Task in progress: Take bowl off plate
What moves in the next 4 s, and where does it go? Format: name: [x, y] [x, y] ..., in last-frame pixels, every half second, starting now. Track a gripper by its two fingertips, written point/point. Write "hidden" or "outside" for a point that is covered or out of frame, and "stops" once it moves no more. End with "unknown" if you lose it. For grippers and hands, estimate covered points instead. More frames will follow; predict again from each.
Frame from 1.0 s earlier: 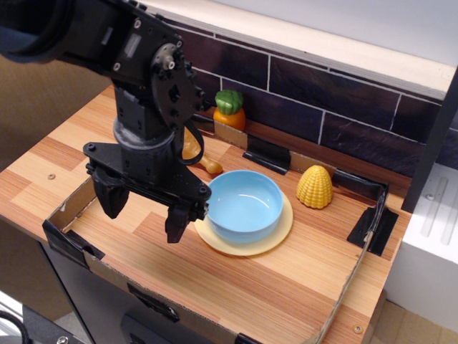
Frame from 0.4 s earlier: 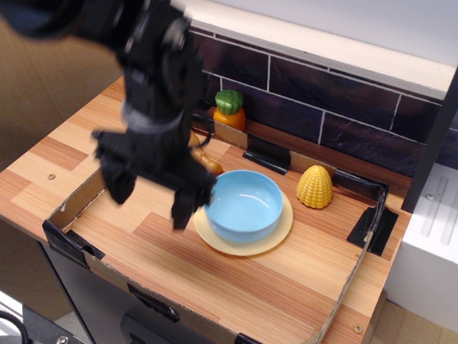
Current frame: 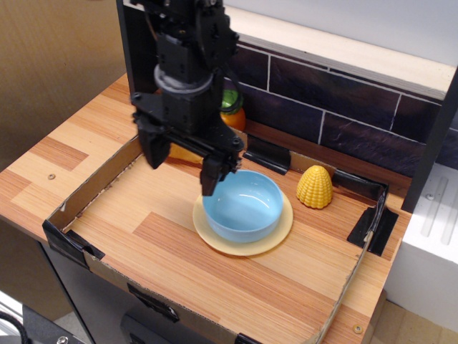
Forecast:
light blue bowl: [243, 206] [243, 206] [243, 206] [256, 204] [263, 196] [257, 251] [256, 287] [257, 291] [257, 293]
black robot gripper: [155, 167]/[207, 194] [198, 166]/[236, 202] [221, 168]/[251, 204] [228, 181]/[239, 193] [228, 176]/[235, 183] [223, 221]/[230, 228] [223, 255]/[229, 262] [217, 234]/[240, 267] [200, 201]/[238, 247]

